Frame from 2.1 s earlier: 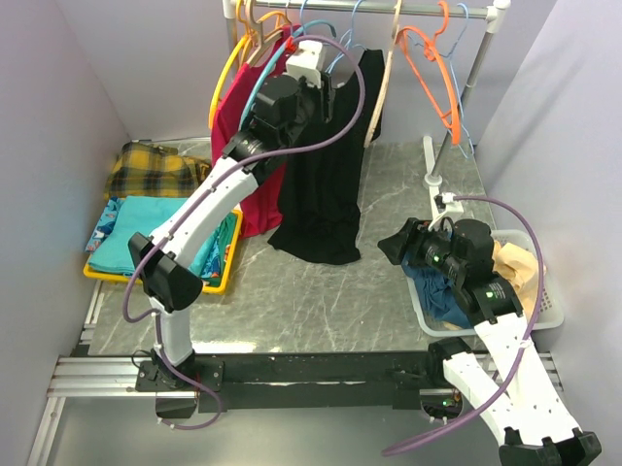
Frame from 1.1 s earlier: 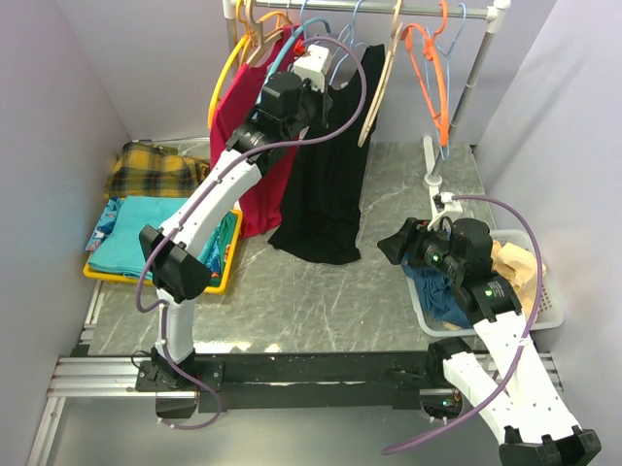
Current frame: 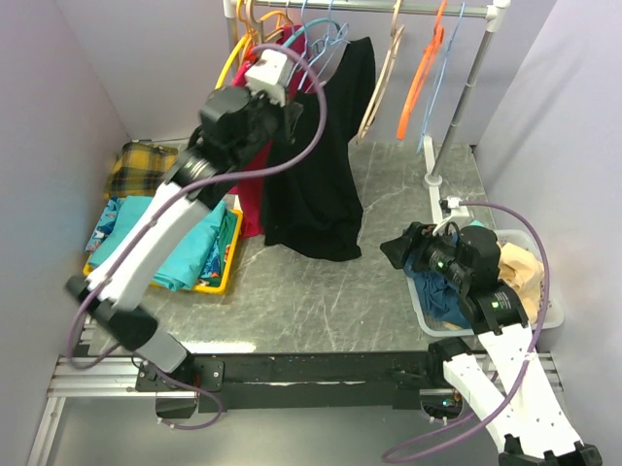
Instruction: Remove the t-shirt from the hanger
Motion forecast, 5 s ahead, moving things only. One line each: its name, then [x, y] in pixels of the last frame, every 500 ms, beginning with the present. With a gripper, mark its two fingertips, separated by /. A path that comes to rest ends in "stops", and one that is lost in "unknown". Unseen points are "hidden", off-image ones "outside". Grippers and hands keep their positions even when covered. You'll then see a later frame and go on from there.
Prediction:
black t-shirt: [316, 160] [271, 215] [261, 279] [272, 293] [283, 290] [286, 290] [297, 281] [307, 274] [305, 273] [304, 274] [310, 282]
light blue wire hanger: [328, 76] [272, 143] [271, 235] [299, 278] [310, 280] [317, 276] [332, 270] [341, 266] [340, 271] [343, 275] [349, 273]
robot's left gripper: [301, 106]/[301, 106] [227, 185]/[227, 185] [230, 285]/[230, 285] [250, 300]/[251, 300] [262, 299]/[262, 299] [256, 280]/[262, 293] [201, 254]/[225, 274] [231, 253]/[254, 266] [224, 240]/[224, 240] [213, 234]/[213, 234] [221, 242]/[226, 242]
robot's right gripper: [381, 243]/[403, 243] [385, 251]/[407, 244] [391, 267]/[410, 240] [363, 271]/[377, 247] [322, 275]/[336, 249] [323, 277]/[324, 275] [341, 266]/[342, 265] [348, 257]/[349, 256] [349, 267]/[350, 266] [370, 283]/[371, 282] [384, 283]/[385, 283]

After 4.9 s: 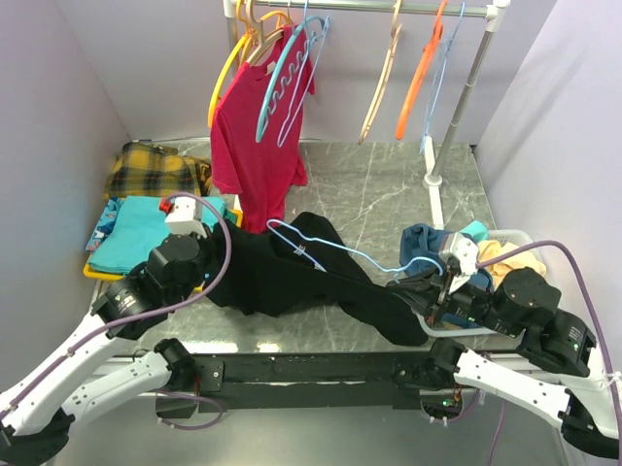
black t-shirt: [306, 278] [330, 301] [332, 302] [330, 298] [324, 292] [316, 289] stops
light blue wire hanger: [352, 272] [324, 284] [301, 292] [283, 290] [259, 282] [224, 281] [220, 254] [247, 199] [286, 136] [324, 76] [327, 76]
robot's left gripper: [223, 239]/[223, 239] [189, 239]/[218, 240] [252, 263]/[268, 284] [269, 289]/[269, 289] [241, 275]/[241, 275] [208, 280]/[208, 280] [168, 285]/[168, 285] [230, 205]/[230, 205] [302, 107]/[302, 107] [317, 72]/[317, 72] [318, 74]/[318, 74]
robot's right gripper: [385, 283]/[386, 282] [344, 281]/[344, 280] [311, 286]/[312, 285] [312, 286]/[312, 285] [325, 277]/[339, 250] [327, 269]/[343, 256] [333, 267]/[335, 265] [331, 265]/[355, 252] [322, 281]/[346, 265] [318, 298]/[342, 280] [312, 308]/[336, 290]

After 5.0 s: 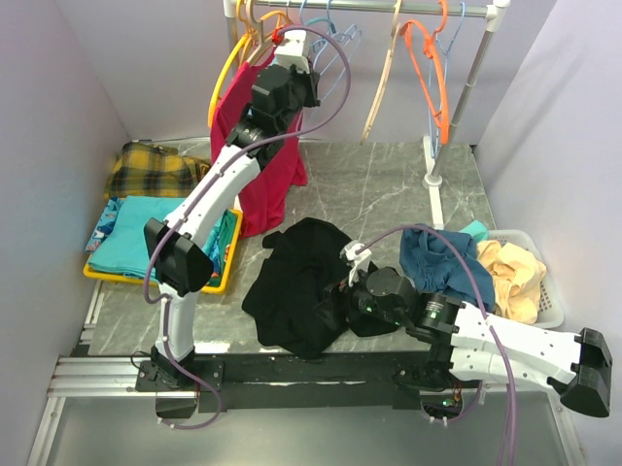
black t-shirt: [313, 288] [313, 288] [313, 288] [312, 287] [321, 287] [358, 273] [418, 245] [482, 219] [497, 229] [509, 239] [486, 250]
robot's left gripper: [318, 74]/[318, 74] [296, 78]/[327, 83] [223, 145]/[263, 152] [207, 209]/[243, 213] [203, 218]/[240, 223] [205, 220]/[241, 226] stops
robot's right gripper: [313, 308]/[336, 289] [311, 312]/[337, 295] [297, 301]/[328, 288] [260, 312]/[290, 298] [281, 299]/[281, 299] [354, 264]/[357, 264] [447, 211]/[451, 213] [548, 191]/[553, 194] [620, 201]/outside [544, 187]/[550, 190] [497, 228]/[501, 230]

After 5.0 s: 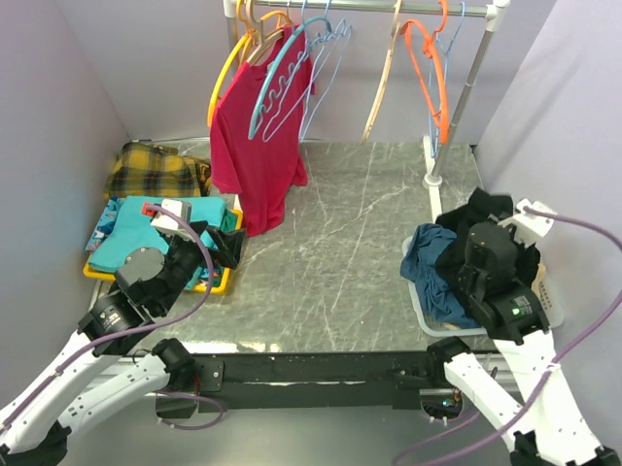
black t-shirt: [486, 249] [481, 263] stops
robot's left gripper: [208, 221]/[244, 228] [210, 222]/[246, 229] [209, 220]/[245, 227] [200, 205]/[238, 211] [193, 137]/[233, 133] [203, 94]/[229, 91] [219, 102]/[238, 100] [218, 100]/[238, 99] [218, 105]/[238, 103] [204, 87]/[221, 87] [223, 101]/[235, 101]
robot's right gripper: [497, 228]/[501, 231] [485, 257]/[488, 260] [476, 252]/[491, 270] [496, 227]/[519, 256] [441, 222]/[466, 235] [421, 229]/[444, 237] [419, 229]/[441, 237] stops

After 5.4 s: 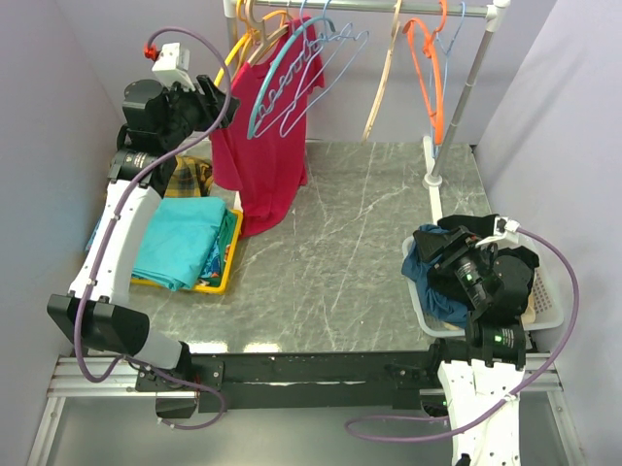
red t-shirt: [264, 130] [265, 130] [268, 131] [271, 131] [274, 133] [272, 139] [269, 138] [266, 136] [261, 134] [248, 156] [238, 228]
beige hanger: [264, 58] [265, 59] [267, 60] [269, 60] [271, 62] [273, 64] [274, 64] [271, 60] [263, 60] [252, 93] [253, 181]
robot's left gripper: [220, 100]/[239, 100] [214, 101]/[234, 101] [224, 104]/[235, 104] [245, 112]/[255, 112] [248, 109]/[251, 109] [248, 89]/[252, 90] [241, 72]/[245, 72] [238, 82]/[242, 82] [232, 71]/[236, 71] [194, 125]/[198, 126] [187, 214]/[190, 216]

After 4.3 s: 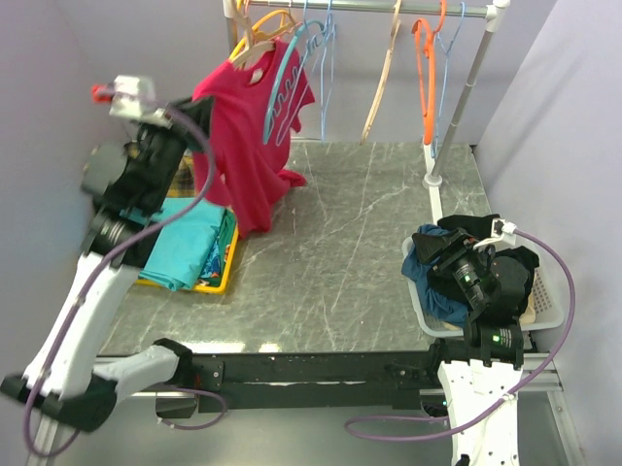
red t-shirt: [252, 132] [241, 204] [260, 262] [283, 285] [285, 285] [288, 284] [309, 280] [327, 276] [335, 272] [327, 267] [321, 265]
beige hanger: [252, 64] [252, 152] [275, 236] [300, 277] [306, 276] [310, 274] [330, 271] [350, 268] [369, 267] [372, 256] [381, 250]
robot's left gripper: [206, 94]/[210, 95] [181, 181]/[185, 182] [217, 275]/[218, 279] [232, 289]/[233, 293] [236, 285]/[236, 289] [225, 257]/[237, 286] [216, 253]/[235, 281] [236, 264]/[243, 276] [242, 260]/[242, 260] [207, 211]/[207, 211] [200, 217]/[200, 217]
robot's right gripper: [415, 232]/[434, 241] [416, 230]/[438, 237] [383, 241]/[404, 220] [326, 286]/[337, 252] [307, 278]/[314, 261] [313, 275]/[322, 259] [342, 271]/[351, 254] [339, 265]/[348, 247] [371, 261]/[381, 243] [378, 268]/[389, 252] [398, 270]/[408, 255]

